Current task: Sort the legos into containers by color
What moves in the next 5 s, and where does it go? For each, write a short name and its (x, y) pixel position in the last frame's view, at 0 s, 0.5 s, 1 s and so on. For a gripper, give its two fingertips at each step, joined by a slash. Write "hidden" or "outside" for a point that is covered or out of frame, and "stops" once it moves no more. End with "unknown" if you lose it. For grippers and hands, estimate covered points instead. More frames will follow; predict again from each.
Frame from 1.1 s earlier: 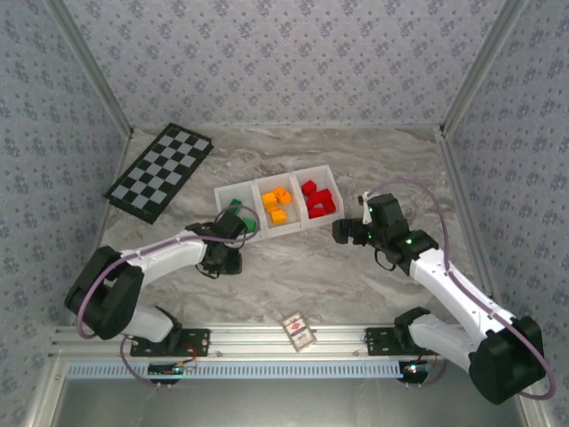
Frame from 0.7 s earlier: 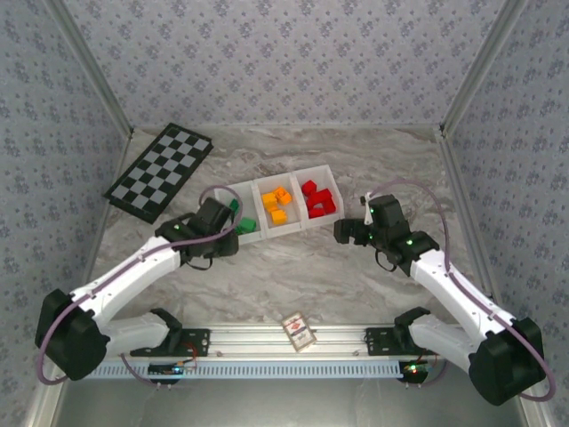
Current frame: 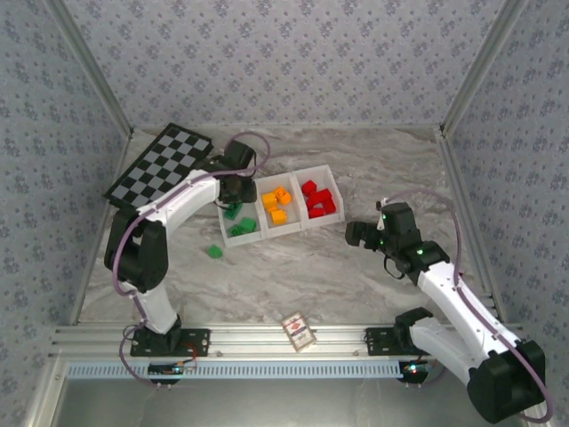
green lego brick: (214, 252) (214, 252) hidden hidden hidden hidden hidden hidden hidden hidden (235, 219)
robot's left gripper: (235, 197)/(248, 196) (221, 198)/(244, 197) (196, 252)/(222, 251) (203, 251)/(227, 249) (210, 248)/(231, 246) (215, 252)/(232, 249) (218, 253)/(230, 250) (221, 258)/(231, 256) (223, 215)/(233, 213) (234, 204)/(244, 203) (217, 194)/(243, 191)
robot's right gripper: (352, 229)/(383, 233) (357, 230)/(387, 236) (360, 236)/(389, 244) (364, 235)/(392, 246) (369, 234)/(396, 246) (373, 233)/(399, 246) (375, 233)/(400, 248) (376, 233)/(402, 248) (377, 235)/(401, 250) (379, 237)/(403, 253) (375, 234)/(399, 249)

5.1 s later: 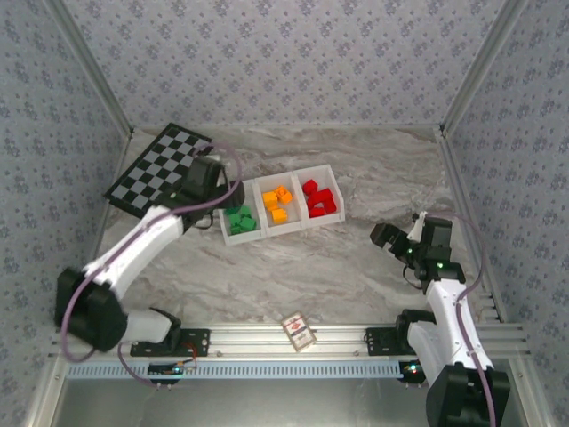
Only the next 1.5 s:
robot's left gripper: (207, 193)/(235, 190) (160, 228)/(194, 223) (144, 236)/(177, 227) (164, 207)/(196, 207)
robot's right gripper: (376, 232)/(399, 246) (369, 219)/(401, 218) (371, 213)/(402, 210) (382, 203)/(413, 206)

